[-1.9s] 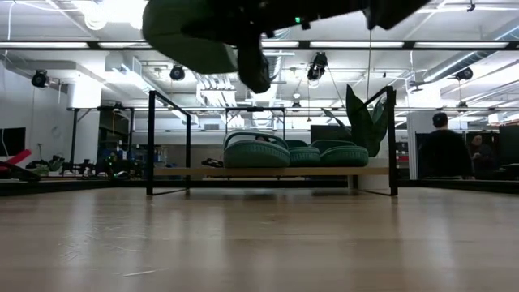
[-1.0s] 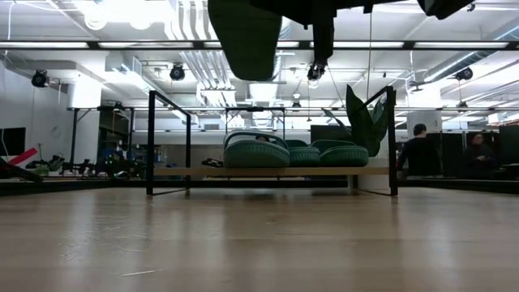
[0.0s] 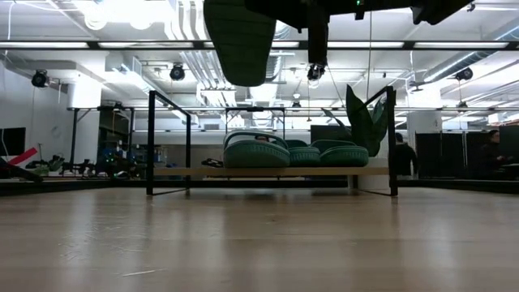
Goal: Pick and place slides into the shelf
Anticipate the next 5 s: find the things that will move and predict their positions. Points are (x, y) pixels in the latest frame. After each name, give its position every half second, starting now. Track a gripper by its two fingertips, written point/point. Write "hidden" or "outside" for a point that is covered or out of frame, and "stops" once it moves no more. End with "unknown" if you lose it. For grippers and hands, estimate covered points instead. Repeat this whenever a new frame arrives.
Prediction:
green slide sandal: (240, 36) (240, 35) (240, 35) (240, 35) (227, 35) (214, 34) (203, 54) (197, 82) (188, 108) (189, 123) (191, 138)
robot's left gripper: outside outside outside outside outside outside (189, 27)/(189, 29) (188, 60)/(187, 62) (179, 90)/(179, 93) (180, 113)/(180, 115) (187, 120)/(186, 122)
robot's right gripper: (247, 1)/outside (247, 1)/outside (247, 0)/outside (247, 1)/outside outside (264, 7)/outside outside outside outside outside outside

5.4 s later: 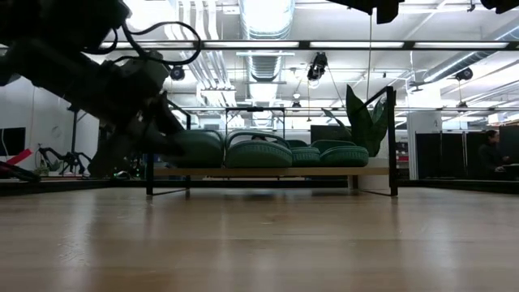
robot's left gripper: (190, 129)/(188, 139) (192, 126)/(186, 146) (172, 82)/(152, 76) outside outside (146, 1)/(146, 1) (110, 26)/(110, 26) (118, 59)/(118, 59) (122, 64)/(122, 64) (125, 75)/(125, 75) (126, 78)/(126, 78)
robot's right gripper: outside outside outside (321, 1)/outside (321, 2)/outside (321, 4)/(326, 2) (321, 5)/(326, 3) (321, 5)/(326, 3) (321, 5)/(326, 4) (321, 5)/(326, 3) (315, 1)/(315, 7)

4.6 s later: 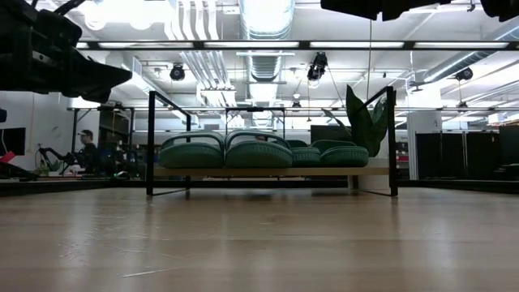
robot's right gripper: (321, 5)/(326, 3) (316, 4)/(315, 8) (327, 45)/(327, 45) (345, 40)/(345, 40) (410, 31)/(410, 31) (404, 49)/(404, 49) (400, 66)/(400, 66) (407, 77)/(407, 77) (407, 88)/(407, 88) stops

